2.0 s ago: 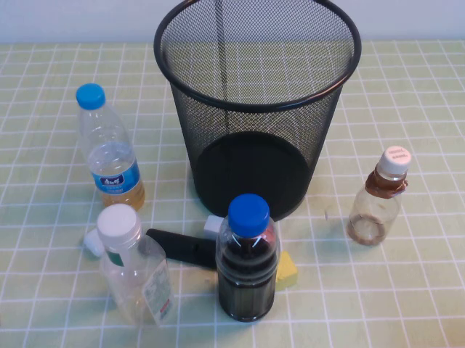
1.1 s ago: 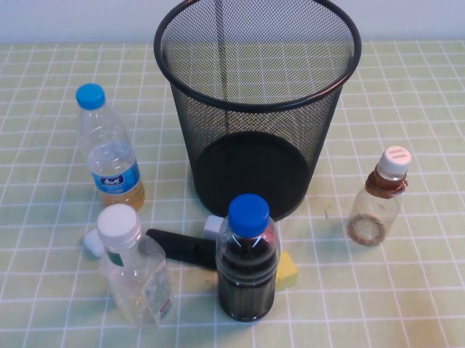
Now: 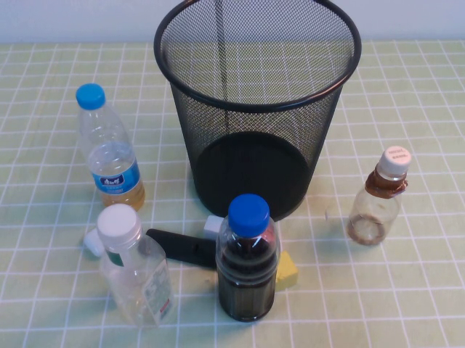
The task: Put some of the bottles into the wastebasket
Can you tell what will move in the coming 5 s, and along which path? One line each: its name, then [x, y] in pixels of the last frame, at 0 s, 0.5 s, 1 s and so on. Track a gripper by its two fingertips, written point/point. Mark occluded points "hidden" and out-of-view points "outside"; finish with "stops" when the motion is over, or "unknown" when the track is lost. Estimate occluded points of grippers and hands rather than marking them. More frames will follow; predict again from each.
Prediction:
small clear bottle with brown neck label: [379, 198] [379, 198] [379, 198] [379, 197] [380, 196] [381, 195] [406, 152] [426, 66] [389, 25] [296, 63] [281, 104]
robot's right gripper: outside outside outside outside [400, 173]/[445, 167] [407, 187]/[430, 183] [430, 151]/[455, 145] outside outside [330, 31]/[349, 25] [309, 71]/[328, 65]

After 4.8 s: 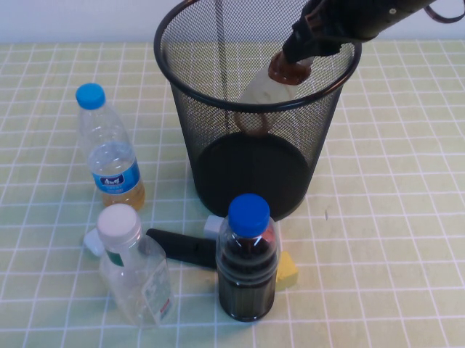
small clear bottle with brown neck label: [275, 90] [290, 125] [255, 170] [252, 172] [252, 169] [254, 167] stops
square clear bottle with white cap and green label: [136, 268] [136, 268] [136, 268] [136, 268] [136, 268] [136, 268] [135, 245] [133, 223] [169, 155] [214, 75] [232, 77]
robot's left gripper: outside outside outside outside [64, 254]/[68, 256] [110, 229]/[138, 251] [134, 249]/[158, 264] [127, 208]/[152, 225] outside/[69, 6] outside [208, 15]/[235, 16]
robot's right gripper: [312, 69]/[329, 63] [307, 71]/[331, 64] [328, 23]/[352, 14] outside outside outside outside outside outside outside outside

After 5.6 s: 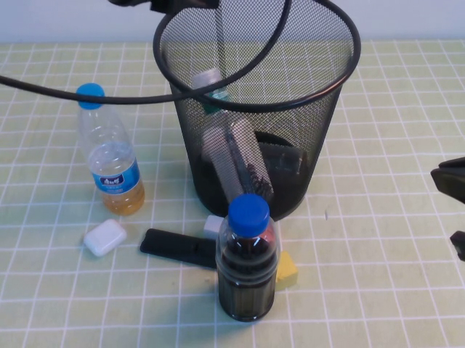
square clear bottle with white cap and green label: [233, 144] [237, 145] [240, 145] stops
robot's left gripper: [215, 10]/[236, 12] [153, 13]/[154, 13] [51, 239]/[52, 239] outside outside outside outside outside stops

